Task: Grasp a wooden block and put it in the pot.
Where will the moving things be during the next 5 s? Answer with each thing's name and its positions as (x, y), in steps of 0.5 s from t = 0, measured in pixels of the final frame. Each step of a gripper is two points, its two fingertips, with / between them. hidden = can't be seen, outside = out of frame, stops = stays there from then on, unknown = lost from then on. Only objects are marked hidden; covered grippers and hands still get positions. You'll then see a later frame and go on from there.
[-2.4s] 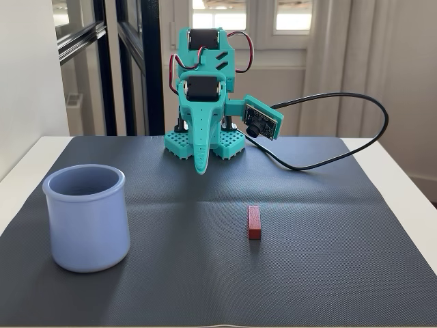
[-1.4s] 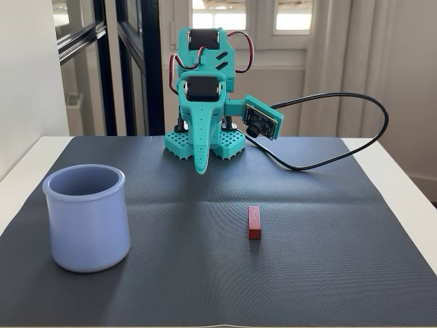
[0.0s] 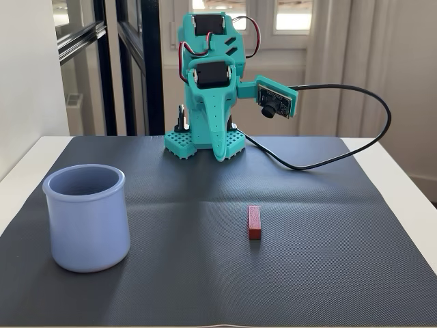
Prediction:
red wooden block: (255, 223) (255, 223) (255, 223) (255, 223) (255, 223) (253, 223) (247, 222) (247, 222) (245, 220) (240, 209) (235, 197)
gripper: (219, 159)/(219, 159) (252, 159)/(252, 159) (259, 183)/(259, 183) (253, 207)/(252, 207) (260, 208)/(247, 209) (276, 208)/(258, 211) (269, 212)/(246, 215) (262, 218)/(240, 221) (265, 233)/(246, 235) (261, 233)/(252, 234) (242, 206)/(232, 207)

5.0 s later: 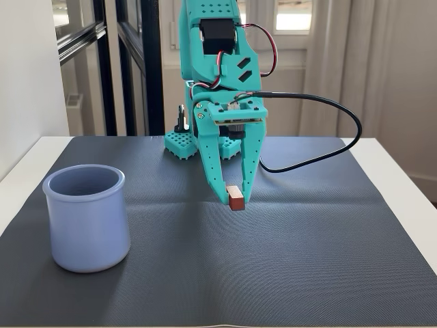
red wooden block: (235, 197) (197, 157) (140, 129) (118, 147) (105, 158) hidden hidden hidden hidden hidden hidden
gripper: (242, 206)/(232, 207) (201, 164)/(191, 162) (146, 135)/(136, 130) (120, 137)/(112, 131) (105, 165)/(97, 160) (88, 161)/(79, 155) (92, 162)/(84, 156) (139, 128)/(135, 123) (178, 145)/(176, 141) (184, 170)/(183, 170) (191, 169)/(191, 168)

